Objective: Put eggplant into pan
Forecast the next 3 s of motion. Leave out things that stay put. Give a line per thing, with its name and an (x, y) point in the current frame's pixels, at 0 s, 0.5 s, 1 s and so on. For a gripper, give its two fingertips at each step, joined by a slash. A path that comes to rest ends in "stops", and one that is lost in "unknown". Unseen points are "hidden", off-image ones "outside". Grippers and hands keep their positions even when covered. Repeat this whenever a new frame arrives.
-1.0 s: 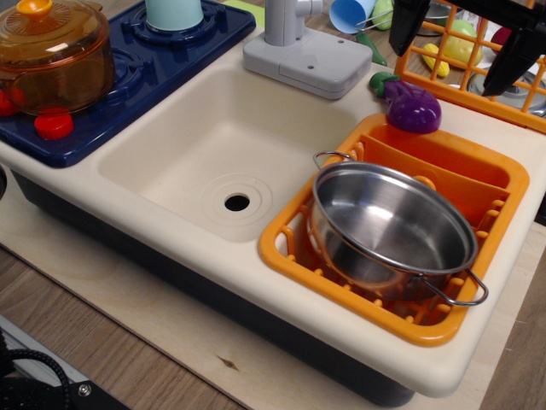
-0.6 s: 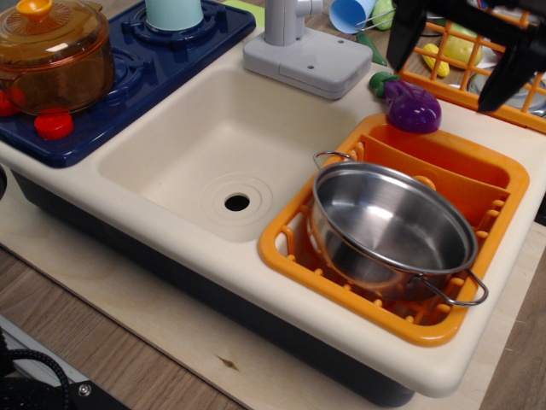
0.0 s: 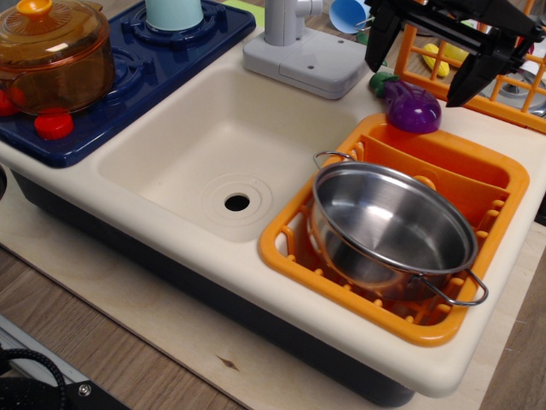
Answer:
purple toy eggplant: (408, 104) (383, 100) (381, 102) (383, 67) (413, 85) (436, 164) (450, 211)
black robot gripper: (373, 70)/(451, 106) (345, 89)/(415, 120) (353, 105)/(413, 125) (354, 67)/(413, 91) (380, 87)/(448, 112) (399, 168)/(477, 191) (410, 216)/(494, 238)

